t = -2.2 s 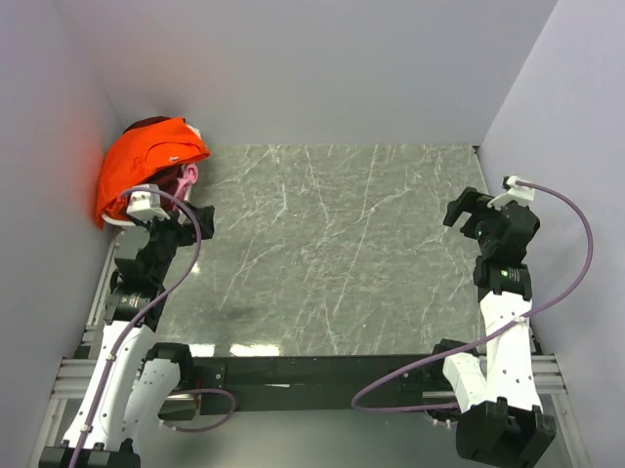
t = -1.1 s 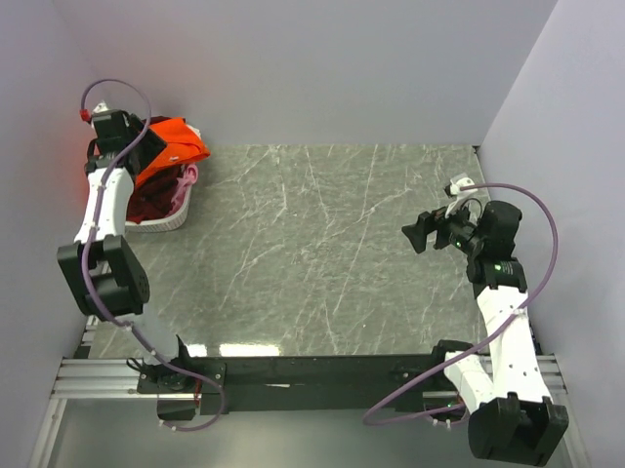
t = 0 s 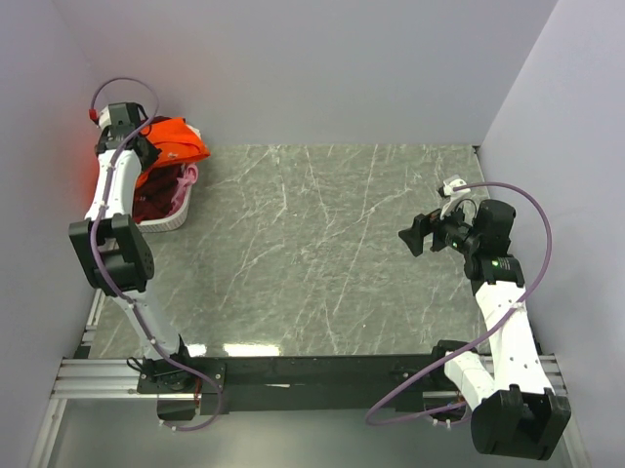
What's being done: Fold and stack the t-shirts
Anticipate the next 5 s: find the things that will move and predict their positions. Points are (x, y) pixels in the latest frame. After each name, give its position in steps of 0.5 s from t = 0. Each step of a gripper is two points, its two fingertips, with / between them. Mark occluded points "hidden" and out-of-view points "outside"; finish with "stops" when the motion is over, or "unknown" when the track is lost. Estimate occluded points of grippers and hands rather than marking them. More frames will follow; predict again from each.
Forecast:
orange t-shirt: (146, 159) (164, 127) (253, 156) (318, 203) (314, 232) (314, 232) (314, 232) (314, 232) (314, 232) (314, 228) (341, 128)
robot's left gripper: (151, 161)/(151, 161) (148, 49)/(148, 49) (231, 36)/(231, 36) (287, 152)/(294, 149) (240, 196)/(262, 191) (302, 218)/(318, 221) (304, 222)/(319, 227) (312, 225)/(321, 227) (316, 224)/(316, 224) (301, 191)/(301, 191) (259, 56)/(259, 56)
robot's right gripper: (400, 231)/(426, 217) (401, 231)/(427, 217) (404, 229)/(431, 216) (407, 228)/(435, 216) (387, 257)/(405, 237) (374, 253)/(390, 240) (361, 262)/(374, 255) (362, 267)/(374, 261) (365, 267)/(370, 264) (382, 231)/(382, 231) (444, 72)/(444, 72)

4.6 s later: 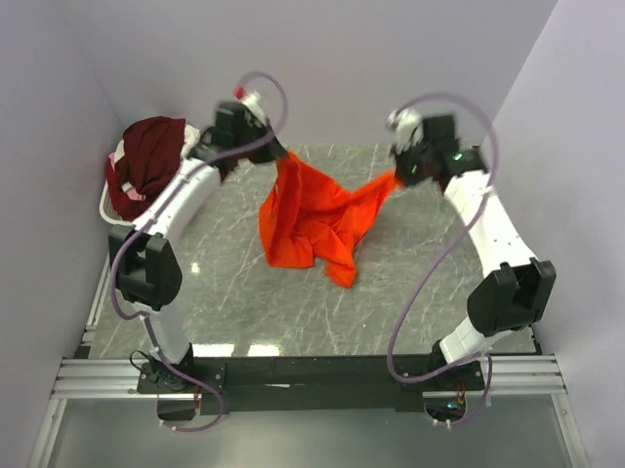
orange t-shirt: (318, 214) (349, 96) (335, 222) (332, 254) (332, 254) (333, 257) (341, 265) (347, 270) (347, 270) (344, 275) (342, 278)
robot's left gripper: (287, 154)/(287, 154) (255, 51)/(255, 51) (258, 232)/(261, 230) (244, 250)/(260, 243) (255, 241)/(273, 239) (229, 227)/(251, 227) (227, 225)/(249, 225) (262, 200)/(283, 200) (279, 205)/(292, 204) (272, 222)/(272, 222) (248, 224)/(260, 222)
robot's right gripper: (397, 178)/(397, 178) (464, 78)/(464, 78) (440, 249)/(440, 249) (413, 282)/(432, 259) (407, 254)/(423, 242) (418, 249)/(430, 245) (437, 280)/(437, 280) (428, 244)/(442, 239) (408, 235)/(421, 233) stops

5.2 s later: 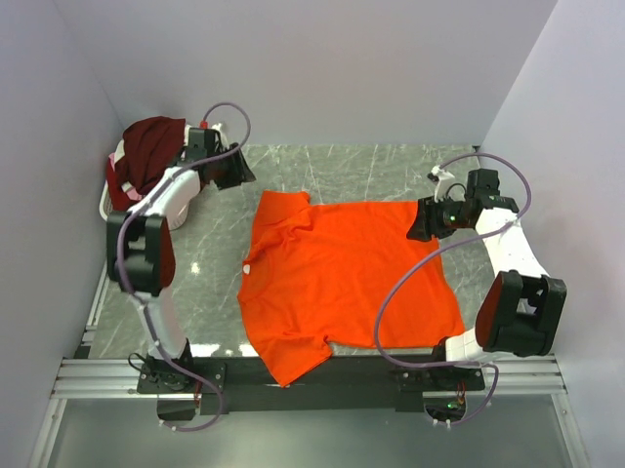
orange t-shirt: (342, 278) (342, 278) (342, 278) (342, 278) (341, 278) (335, 276) (335, 276) (335, 276) (336, 271) (339, 232) (334, 145)
robot's left gripper: (243, 184)/(256, 179) (258, 192)/(268, 189) (265, 193)/(273, 191) (266, 194)/(266, 194) (249, 205)/(249, 205) (247, 192)/(247, 192) (249, 193)/(249, 193) (250, 193)/(250, 193) (249, 188)/(249, 188) (242, 137)/(242, 137) (155, 49)/(155, 49)
robot's right gripper: (407, 235)/(420, 232) (406, 238)/(418, 235) (407, 239)/(419, 236) (408, 239)/(420, 236) (419, 215)/(432, 215) (414, 197)/(425, 198) (402, 197)/(412, 198) (407, 196)/(412, 196) (411, 196)/(411, 196) (432, 120)/(432, 120) (540, 105)/(540, 105)

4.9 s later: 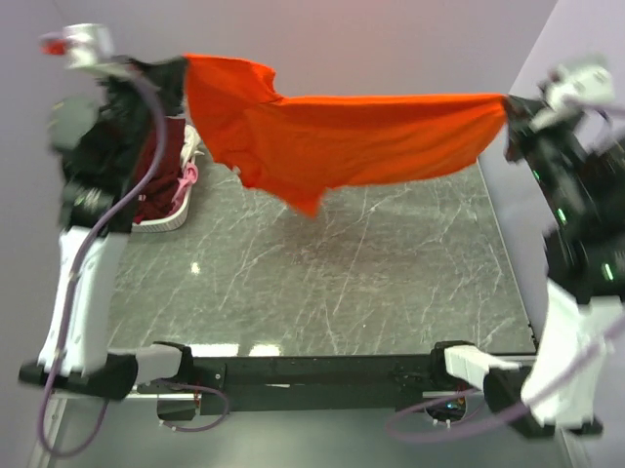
orange t-shirt: (327, 134) (346, 184) (331, 260) (328, 283) (326, 254) (325, 246) (325, 250) (325, 254) (325, 257) stops
robot's left gripper: (187, 57)/(187, 57) (118, 52)/(118, 52) (213, 120)/(213, 120) (249, 182)/(249, 182) (250, 150)/(250, 150) (252, 167)/(252, 167) (248, 172)/(248, 172) (246, 179)/(246, 179) (247, 187)/(247, 187) (253, 200)/(253, 200) (252, 208)/(252, 208)
robot's right gripper: (505, 94)/(505, 94) (592, 116)/(592, 116) (466, 155)/(466, 155) (418, 198)/(418, 198) (428, 176)/(428, 176) (424, 185)/(424, 185) (427, 191)/(427, 191) (427, 199)/(427, 199) (427, 204)/(427, 204) (428, 204)/(428, 204) (427, 223)/(433, 220)

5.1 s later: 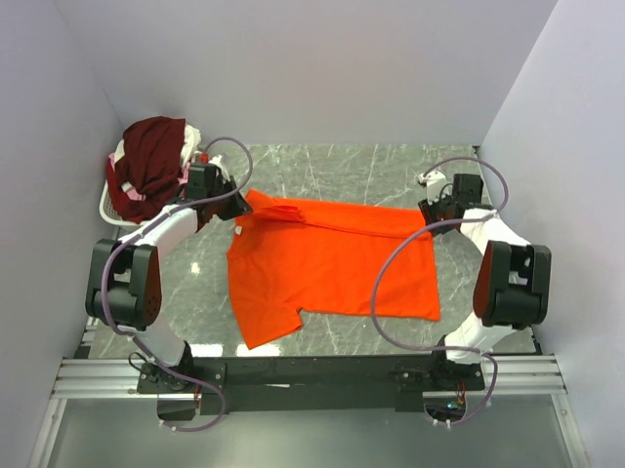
orange t-shirt: (325, 261) (325, 261) (325, 261) (325, 261) (325, 261) (325, 261) (325, 261) (322, 261) (321, 261) (338, 242) (345, 230)
robot's left gripper: (252, 209)/(252, 209) (251, 216)/(251, 216) (250, 242)/(263, 239) (237, 185)/(251, 179) (240, 194)/(250, 188) (244, 199)/(251, 195) (248, 198)/(248, 198) (243, 198)/(243, 198) (244, 196)/(244, 196) (242, 191)/(242, 191) (239, 165)/(250, 156)
robot's right gripper: (427, 228)/(436, 223) (425, 229)/(439, 222) (422, 229)/(436, 223) (418, 222)/(431, 217) (416, 225)/(429, 221) (416, 225)/(429, 221) (420, 218)/(434, 216) (421, 211)/(432, 214) (420, 213)/(420, 213) (430, 178)/(430, 178) (435, 167)/(450, 169)

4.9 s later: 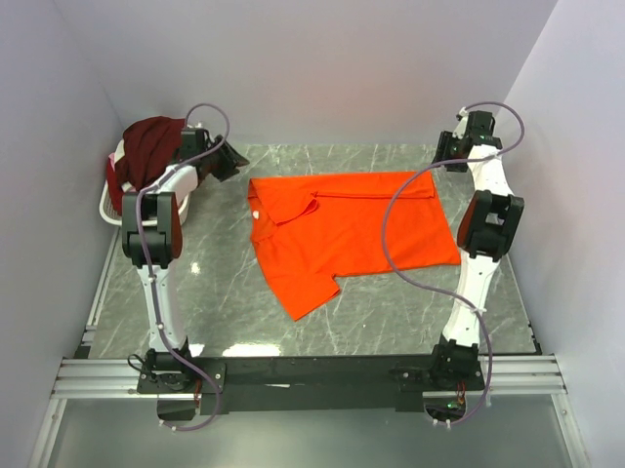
orange t-shirt: (345, 230) (345, 230) (345, 230) (345, 230) (345, 230) (345, 229) (345, 227) (345, 227) (345, 227) (346, 219) (348, 214)
robot's left gripper: (240, 171)/(249, 162) (240, 155)/(260, 154) (293, 251)/(307, 265) (296, 309)/(303, 318) (296, 312)/(300, 317) (296, 305)/(296, 305) (292, 293)/(292, 293) (293, 292)/(293, 292) (293, 290)/(293, 290) (291, 249)/(291, 249) (295, 213)/(295, 213)
robot's right gripper: (432, 166)/(446, 169) (416, 199)/(429, 191) (406, 262)/(415, 246) (429, 255)/(443, 245) (430, 256)/(443, 247) (443, 266)/(453, 247) (457, 273)/(460, 262) (454, 268)/(457, 255) (457, 264)/(457, 264) (444, 236)/(444, 236) (445, 212)/(445, 212)

